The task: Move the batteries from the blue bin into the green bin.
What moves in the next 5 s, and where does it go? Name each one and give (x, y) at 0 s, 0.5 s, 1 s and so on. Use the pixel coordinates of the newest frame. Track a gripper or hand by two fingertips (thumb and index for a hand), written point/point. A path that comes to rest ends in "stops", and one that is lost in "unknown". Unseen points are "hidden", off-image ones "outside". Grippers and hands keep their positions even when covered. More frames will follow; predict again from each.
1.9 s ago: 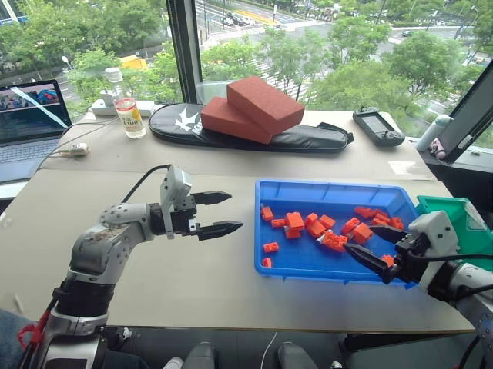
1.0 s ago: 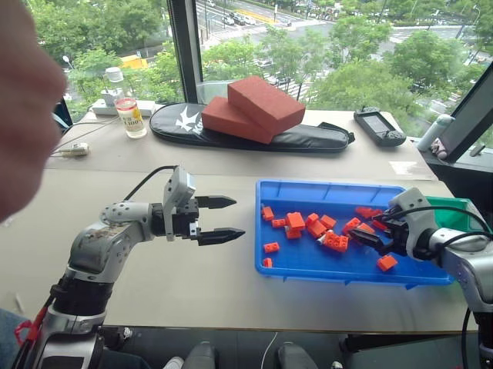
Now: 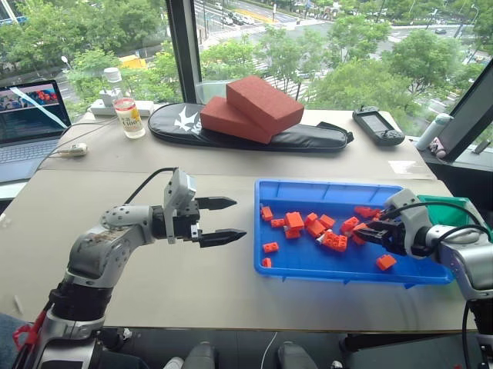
large orange block: (361, 233) (393, 255) (408, 266) stops
orange block: (349, 224) (349, 224) (349, 224) (349, 224) (350, 224) (346, 226) (383, 214) (389, 230) (388, 245) stops
right gripper: (354, 231)/(365, 224) (383, 251)/(400, 242) (380, 249)/(406, 237) (352, 231)/(378, 218) (339, 226)/(365, 213) (337, 224)/(350, 216) (374, 213)/(385, 207) (368, 214)/(387, 204) (344, 222)/(367, 209) (342, 227)/(359, 218) (340, 233)/(352, 227)
human hand: outside (12, 138)/(22, 129) (2, 115)/(9, 105) outside outside outside outside outside (6, 82)/(15, 70) (19, 101)/(32, 68) (32, 119)/(49, 66)

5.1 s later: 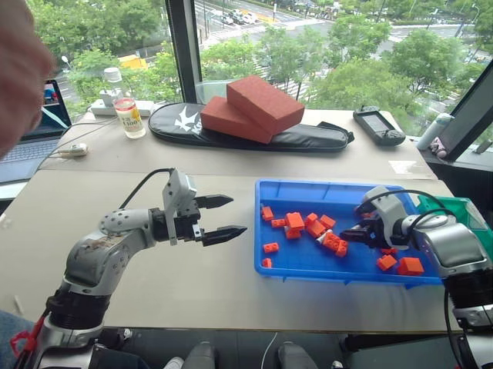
silver battery: (350, 231) (384, 194) (448, 201) (451, 227) hidden hidden hidden hidden hidden hidden hidden
orange block: (340, 247) (340, 247) (340, 247) (340, 247) (343, 248) (340, 246) (340, 245) (356, 239) (383, 231) (400, 248) (407, 258)
orange block: (331, 241) (331, 241) (331, 241) (331, 241) (334, 242) (331, 241) (331, 241) (348, 236) (376, 227) (393, 236) hidden
left gripper: (234, 199)/(247, 228) (234, 199)/(247, 228) (235, 200)/(248, 228) (235, 200)/(248, 228) (236, 199)/(249, 228) (234, 205)/(246, 236) (235, 208)/(246, 239) (234, 207)/(246, 237) stops
right gripper: (340, 234)/(350, 228) (375, 195)/(383, 191) (439, 201)/(447, 198) (441, 209)/(465, 201) (351, 212)/(378, 194) (330, 249)/(350, 228) (321, 250)/(340, 232) (337, 245)/(355, 229) (368, 237)/(384, 225) (382, 241)/(402, 228) (303, 236)/(322, 217)

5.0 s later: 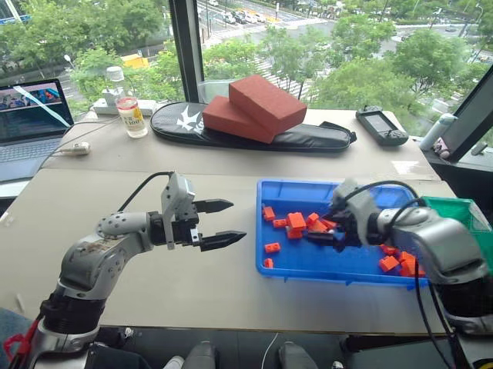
silver battery: hidden hidden (454, 240) (454, 240) (454, 240) (455, 240) (456, 240) (450, 236) (444, 233) hidden (452, 238)
silver battery: (324, 236) (324, 236) (324, 236) (324, 236) (324, 236) (375, 222) (439, 206) (461, 221) (446, 254) hidden hidden
orange block: (389, 246) hidden hidden hidden hidden hidden (389, 245) (384, 242) (380, 240) hidden hidden
orange block: (407, 258) (405, 257) (405, 257) hidden hidden hidden (408, 258) (402, 255) (398, 252) hidden hidden
right gripper: (303, 236)/(322, 217) (309, 240)/(329, 223) (310, 238)/(330, 221) (314, 251)/(334, 231) (313, 244)/(330, 228) (364, 228)/(378, 217) (430, 209)/(438, 204) (446, 191)/(459, 185) (391, 174)/(415, 163) (278, 230)/(297, 210) (282, 227)/(299, 209)

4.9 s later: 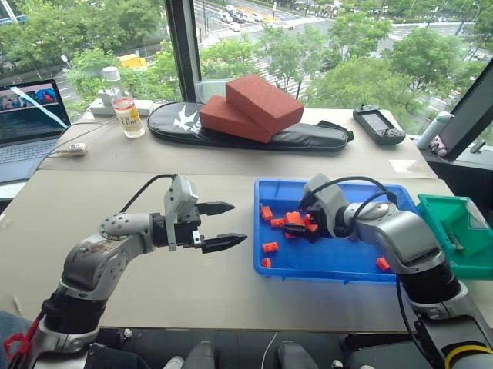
silver battery: hidden hidden (293, 228) (293, 228) (292, 227) (289, 226) (291, 227) (288, 223) (284, 224) (356, 212) (429, 199)
large orange block: (294, 221) (293, 220) (300, 218) (356, 210) (370, 225) (368, 227) (369, 228) (367, 227) (366, 228) (368, 228) (370, 228)
small orange block: (278, 223) (276, 224) (266, 227) stops
right gripper: (282, 227)/(300, 209) (281, 228)/(297, 210) (297, 224)/(308, 212) (352, 217)/(366, 208) (309, 210)/(332, 195) (295, 232)/(302, 204) (293, 234)/(293, 206) (291, 234)/(290, 207) (287, 226)/(290, 220) (357, 214)/(360, 209) (426, 202)/(430, 197)
human hand: outside outside outside outside outside outside outside (8, 38)/(25, 19) (12, 51)/(32, 31) (13, 66)/(33, 50) (15, 82)/(34, 69)

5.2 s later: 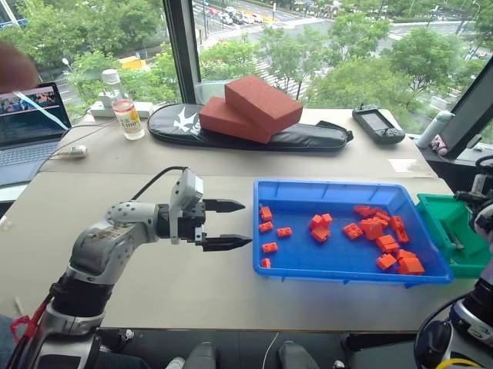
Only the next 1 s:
right gripper: (454, 198)/(458, 193) (399, 216)/(416, 199) (333, 224)/(352, 208)

